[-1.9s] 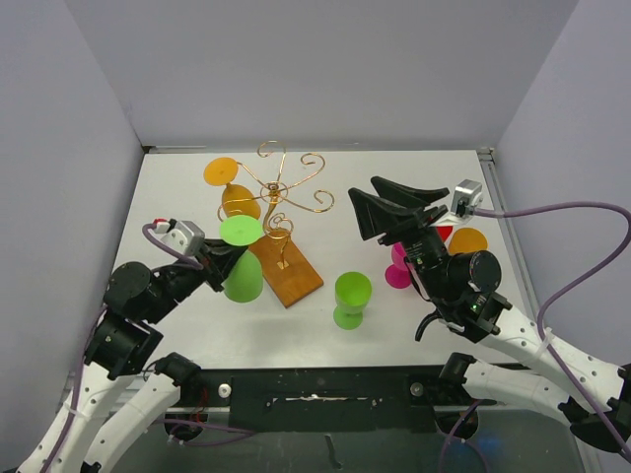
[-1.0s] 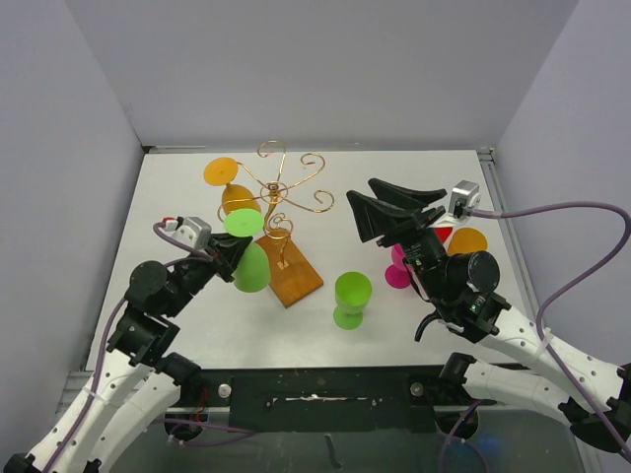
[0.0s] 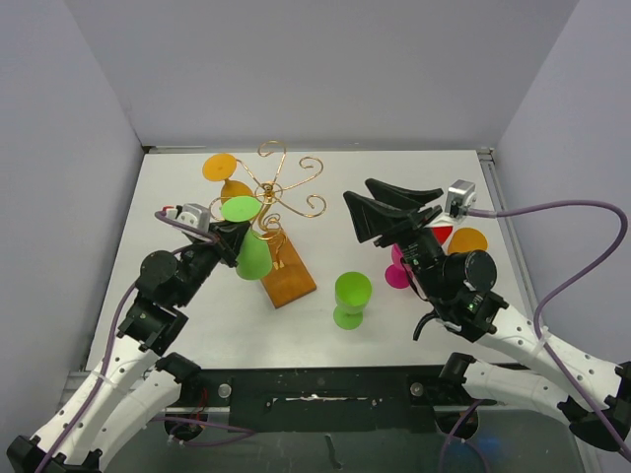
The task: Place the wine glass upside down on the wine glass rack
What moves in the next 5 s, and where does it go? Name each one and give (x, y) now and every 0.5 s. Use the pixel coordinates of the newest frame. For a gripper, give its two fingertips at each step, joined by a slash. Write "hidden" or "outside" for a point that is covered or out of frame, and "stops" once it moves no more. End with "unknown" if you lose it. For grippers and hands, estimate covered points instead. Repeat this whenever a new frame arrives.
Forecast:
green wine glass: (248, 241) (248, 239) (248, 234) (244, 231) (238, 228) (232, 225) (228, 223) (220, 223) (219, 224) (224, 228) (224, 228)
robot's left gripper: (247, 220)/(247, 220) (249, 219)/(249, 219) (247, 215)/(247, 215) (241, 210)/(241, 210) (230, 209)/(230, 209) (226, 206)/(226, 206) (221, 205)/(221, 205) (213, 204)/(213, 204) (211, 207)/(211, 207) (219, 210)/(219, 210) (215, 212)/(223, 214)
robot's right gripper: (349, 189)/(366, 180) (323, 198)/(341, 192) (325, 201)/(343, 197) stops

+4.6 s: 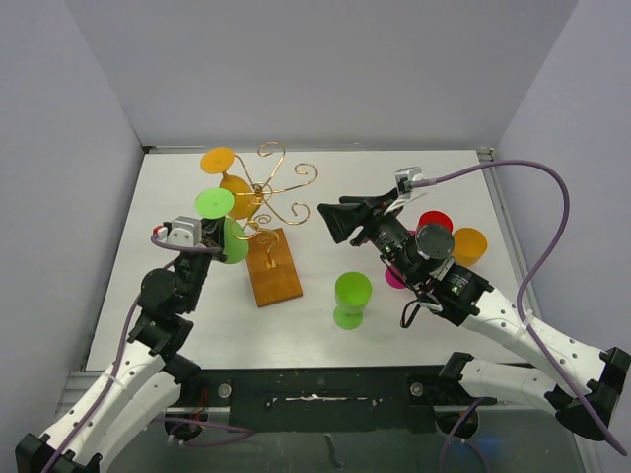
green wine glass: (352, 299) (352, 299) (352, 299) (352, 299) (352, 299) (356, 268) (362, 213) (368, 159) (337, 153) (318, 152) (310, 155)
robot's left gripper: (221, 211)/(221, 211) (209, 214)/(225, 217) (161, 227)/(187, 225) (179, 229)/(204, 241) (206, 225)/(229, 242) (215, 218)/(238, 234) (227, 179)/(250, 189) (278, 154)/(286, 153) (305, 144)/(305, 141) (290, 132)/(289, 128) (283, 127)/(283, 126)
robot's right gripper: (322, 203)/(339, 198) (322, 204)/(339, 198) (333, 209)/(355, 205) (355, 255)/(378, 251) (362, 292)/(377, 288) (371, 289)/(372, 289) (381, 235)/(381, 235) (399, 162)/(399, 162) (377, 152)/(377, 152) (349, 158)/(349, 158) (347, 159)/(348, 159)

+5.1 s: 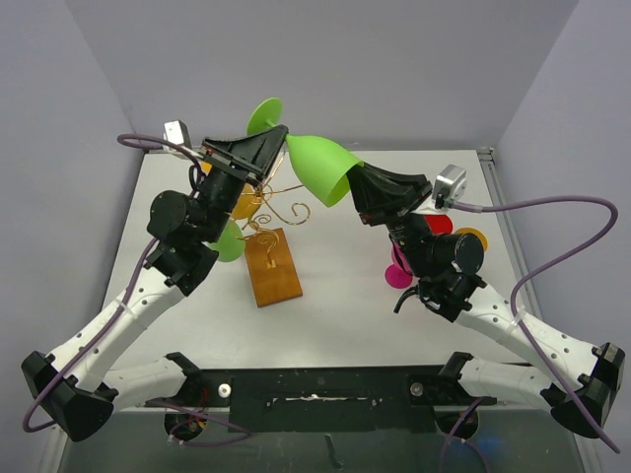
green wine glass: (309, 156) (311, 156) (297, 146) (301, 153) (320, 159) (330, 162) (334, 167) (338, 173) (356, 157) (361, 134) (332, 124)
robot's left gripper: (283, 126)/(283, 126) (283, 120)/(283, 120) (272, 109)/(272, 109) (291, 127)/(291, 127) (321, 138)/(321, 138) (336, 148)/(336, 148) (340, 153)/(340, 153) (343, 162)/(343, 162) (318, 147)/(331, 159) (222, 150)/(243, 155) (179, 177)/(200, 177)
robot's right gripper: (347, 159)/(347, 159) (334, 174)/(341, 169) (355, 181)/(377, 179) (369, 143)/(383, 151) (321, 151)/(334, 156) (347, 151)/(352, 156) (353, 153)/(358, 158) (356, 149)/(356, 149) (371, 137)/(371, 137) (373, 114)/(373, 114) (335, 104)/(335, 104)

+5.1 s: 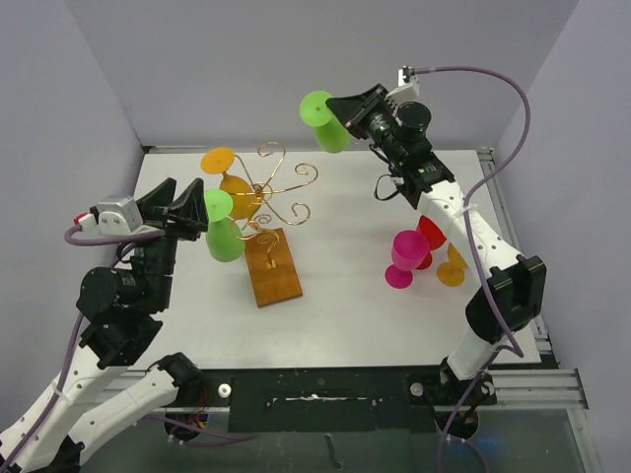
green wine glass: (326, 122) (275, 119) (252, 139) (251, 159) (259, 161) (270, 162) (282, 163) (285, 157) (282, 153) (276, 160) (269, 177)
robot's left gripper: (176, 177)/(198, 177) (177, 179)/(198, 181) (170, 182)/(192, 183) (169, 184)/(190, 185) stops
robot's right gripper: (328, 102)/(328, 102) (274, 100)/(274, 100) (247, 119)/(247, 119) (247, 142)/(247, 142) (253, 141)/(253, 141) (263, 141)/(263, 141) (276, 141)/(276, 141) (280, 138)/(280, 138) (276, 130)/(276, 130) (268, 130)/(270, 131) (265, 125)/(277, 128)

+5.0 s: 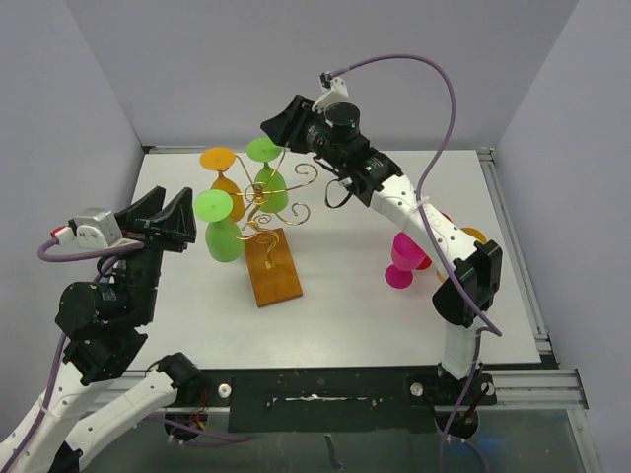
pink wine glass: (406, 257) (406, 257) (406, 257) (406, 257) (406, 257) (405, 255) (401, 234) (389, 164) (372, 145) (352, 142) (345, 142)
robot's left gripper: (166, 185)/(187, 185) (177, 181)/(202, 184) (205, 186)/(237, 203) (224, 195)/(253, 213) (227, 195)/(255, 212) (227, 197)/(255, 211) (241, 190)/(266, 204) (275, 164)/(290, 170) (303, 135)/(309, 132) (326, 131)/(327, 123) (321, 120)/(321, 117)
robot's right gripper: (264, 125)/(276, 128) (274, 121)/(291, 123) (371, 178)/(393, 180) (388, 248)/(401, 248) (388, 247)/(398, 247) (391, 244)/(392, 244) (393, 228)/(393, 228) (386, 166)/(386, 166) (389, 145)/(389, 145) (365, 163)/(365, 163) (359, 176)/(359, 176)

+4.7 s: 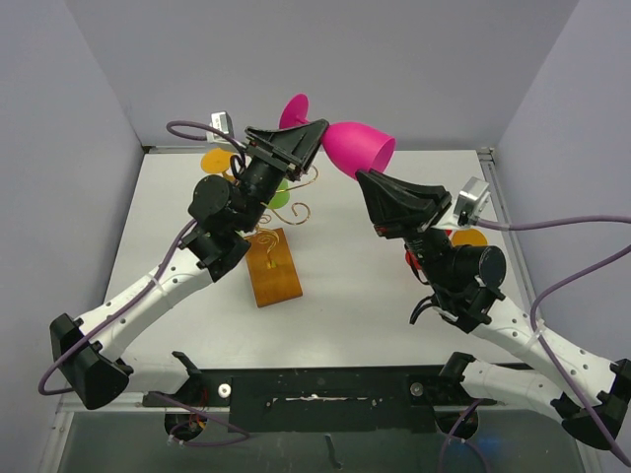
pink wine glass: (344, 140) (345, 144) (341, 144) (336, 154) (332, 166) (330, 173) (328, 170) (329, 169) (330, 169) (342, 161) (344, 146)
robot's left gripper: (324, 125)/(324, 121) (320, 117)/(320, 115) (313, 112)/(313, 112) (318, 119)/(318, 119) (333, 155)/(333, 155) (338, 166)/(338, 166) (336, 163)/(336, 163) (336, 159)/(336, 159) (338, 162)/(338, 162) (327, 155)/(340, 175) (228, 148)/(253, 159)
robot's right gripper: (360, 168)/(360, 168) (361, 180)/(361, 180) (357, 186)/(359, 183) (370, 207)/(389, 193) (381, 172)/(399, 164) (342, 164)/(351, 162) (353, 166)/(363, 164) (359, 167)/(366, 164) (342, 166)/(346, 164) (348, 161)/(348, 161) (356, 135)/(356, 135)

